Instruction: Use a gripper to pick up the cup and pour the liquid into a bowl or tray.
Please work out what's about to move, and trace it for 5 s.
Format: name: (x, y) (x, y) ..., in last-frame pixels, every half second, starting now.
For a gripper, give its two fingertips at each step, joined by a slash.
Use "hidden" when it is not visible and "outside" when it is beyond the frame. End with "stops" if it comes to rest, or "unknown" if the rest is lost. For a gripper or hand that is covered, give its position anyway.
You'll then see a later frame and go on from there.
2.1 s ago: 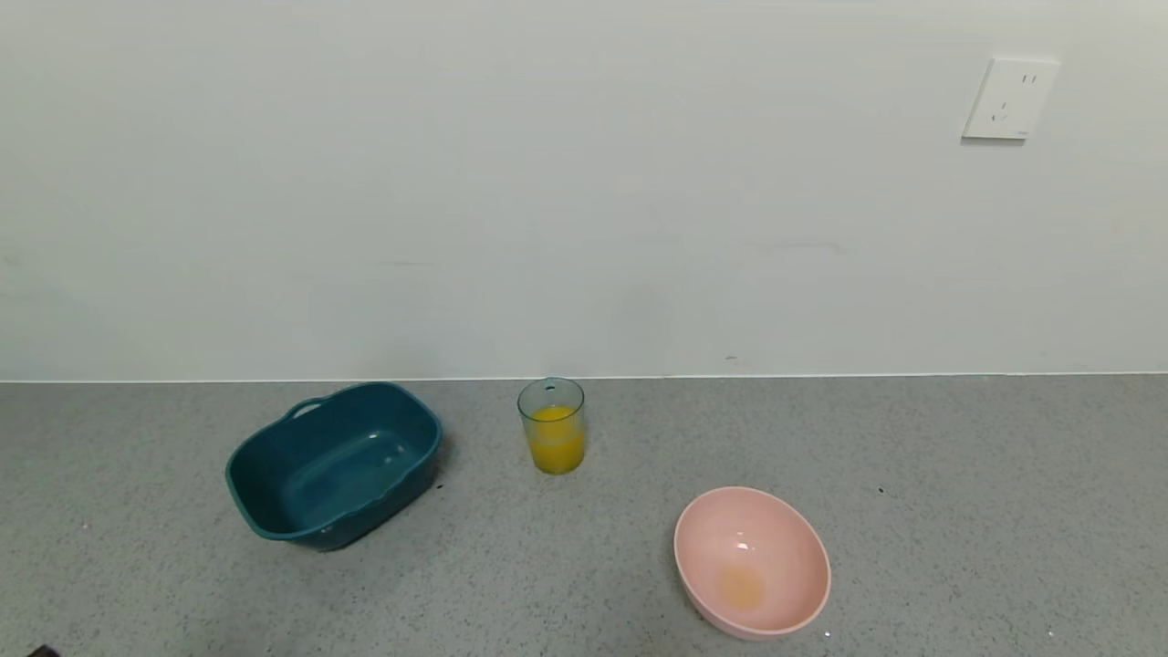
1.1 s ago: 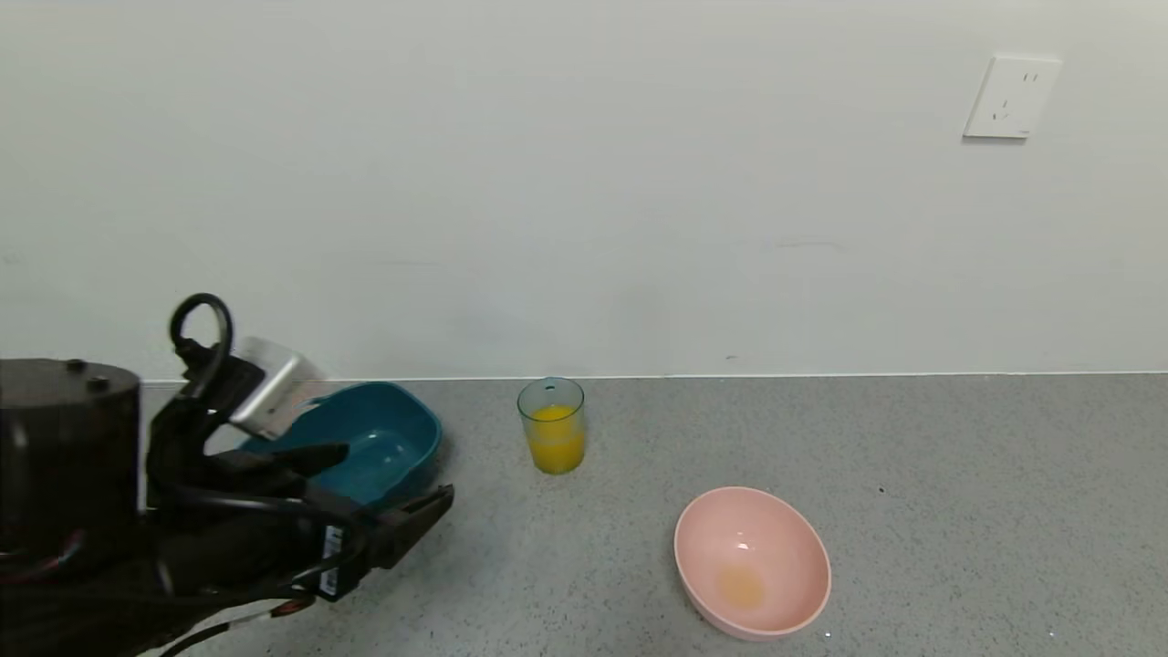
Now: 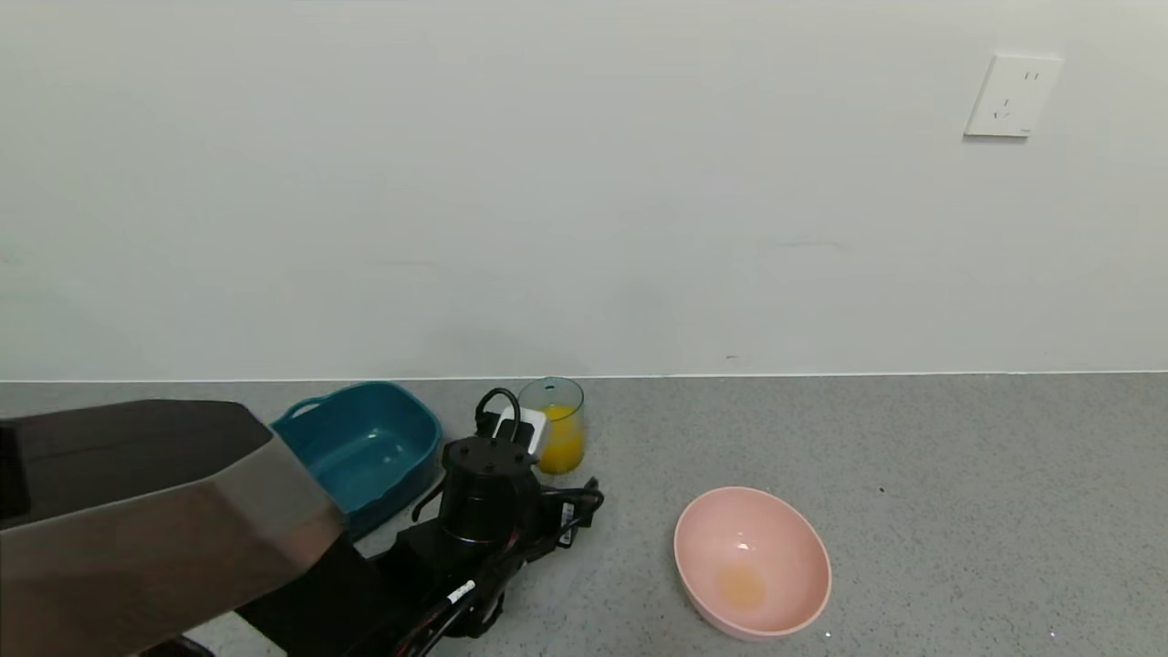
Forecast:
translucent blue-green cup: (553, 425) (553, 425) (553, 425) (553, 425) (553, 425) (553, 425) (552, 425) (551, 424) (550, 409) (543, 369) (532, 322)
robot's left gripper: (507, 464)/(586, 479) (509, 463)/(583, 472) (516, 443)/(588, 446) (517, 434)/(587, 436) (515, 426)/(583, 427) (519, 423)/(586, 424) (521, 420)/(584, 421) (527, 420)/(578, 421) (524, 409)/(576, 411) (511, 371)/(569, 374) (497, 324)/(564, 331)

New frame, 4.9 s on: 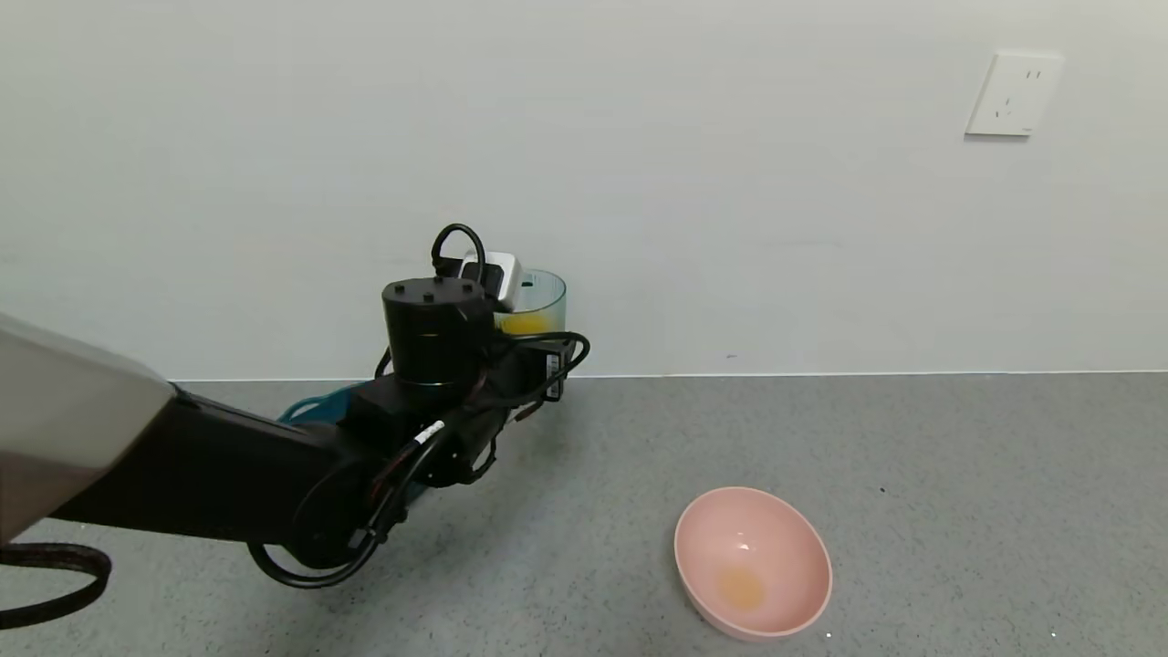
translucent blue-green cup: (529, 321) (550, 326) (581, 357) (611, 392) (628, 414) (645, 428) (660, 435) (667, 444) (673, 456) (679, 466) (679, 467)
robot's left gripper: (495, 328)/(561, 335) (517, 328)/(585, 346) (548, 358)/(613, 387) (572, 380)/(633, 419) (590, 402)/(645, 446) (605, 408)/(657, 456) (619, 412)/(669, 464) (628, 421)/(676, 476) (638, 430)/(683, 488) (643, 437)/(685, 497) (641, 436)/(679, 497)

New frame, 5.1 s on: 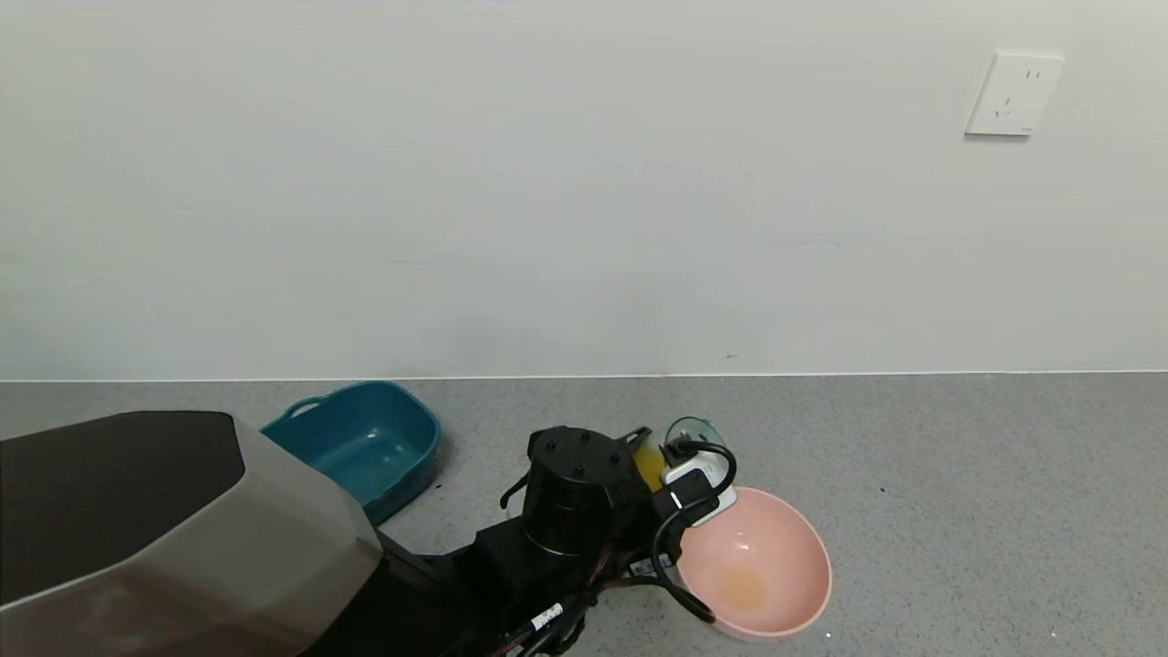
translucent blue-green cup: (679, 467) (681, 465) (682, 467) (688, 469) (693, 471) (699, 473) (705, 471) (710, 470) stops
robot's left gripper: (642, 435)/(679, 496) (643, 429)/(674, 491) (643, 426)/(668, 489) (662, 430)/(677, 496) (669, 428)/(679, 494) (676, 425)/(681, 490) (691, 421)/(690, 486) (696, 425)/(689, 489) (704, 416)/(693, 478) stops

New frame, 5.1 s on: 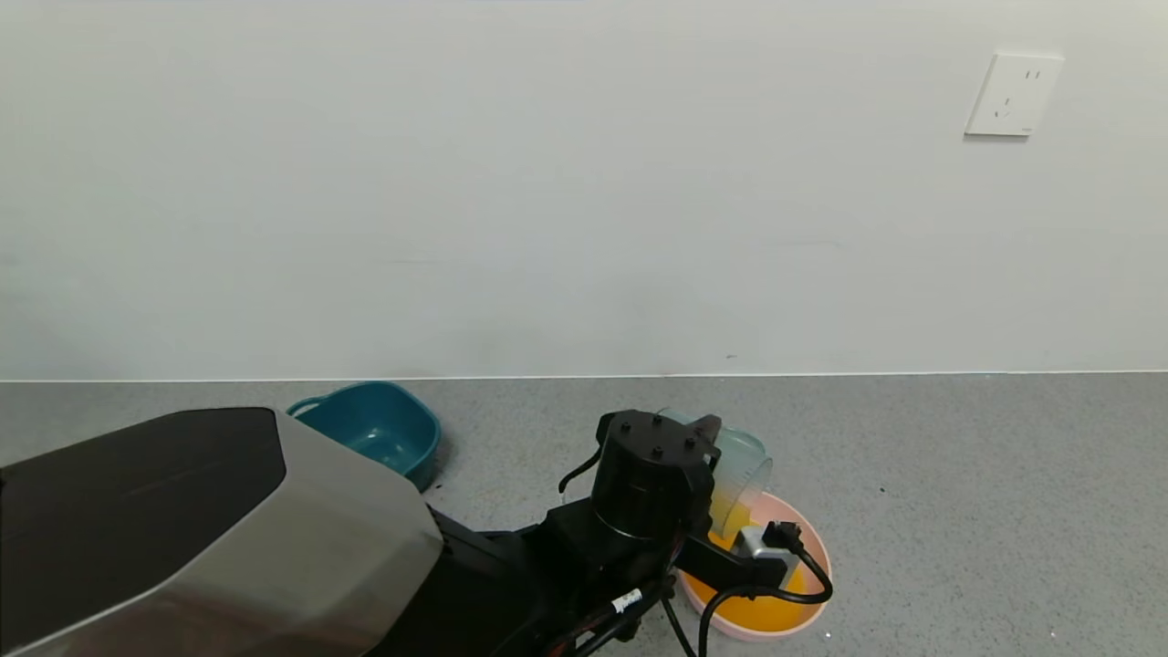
translucent blue-green cup: (714, 467) (705, 462) (706, 462) (706, 460) (700, 448) (676, 418) (630, 378) (588, 350) (567, 366) (567, 386) (566, 405)
robot's left gripper: (706, 420)/(685, 479) (699, 414)/(674, 471) (699, 415)/(674, 472) (699, 413)/(674, 471) (684, 397)/(671, 458) (659, 378)/(678, 445) (595, 334)/(643, 389) (551, 351)/(617, 376) (537, 369)/(601, 380) (540, 393)/(598, 401) (538, 404)/(591, 408)

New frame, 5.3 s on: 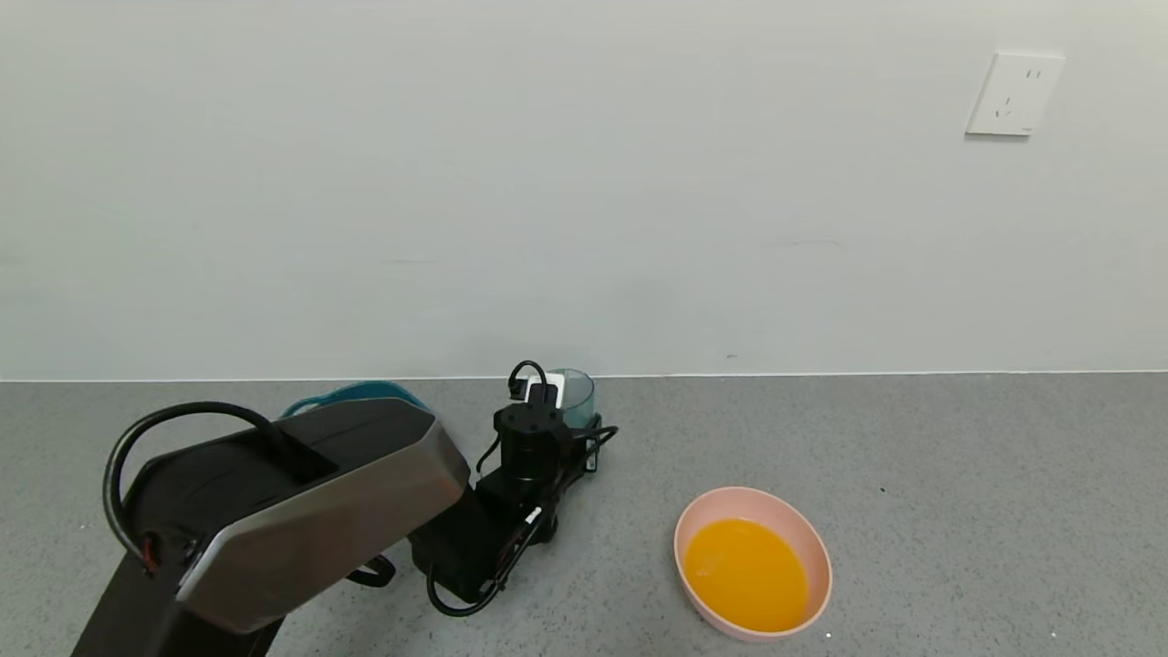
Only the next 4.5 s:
robot's left gripper: (538, 412)/(589, 415) (537, 416)/(587, 417) (537, 420)/(588, 421) (534, 426)/(595, 430) (514, 419)/(586, 428) (436, 373)/(531, 390) (238, 356)/(352, 392) outside outside outside

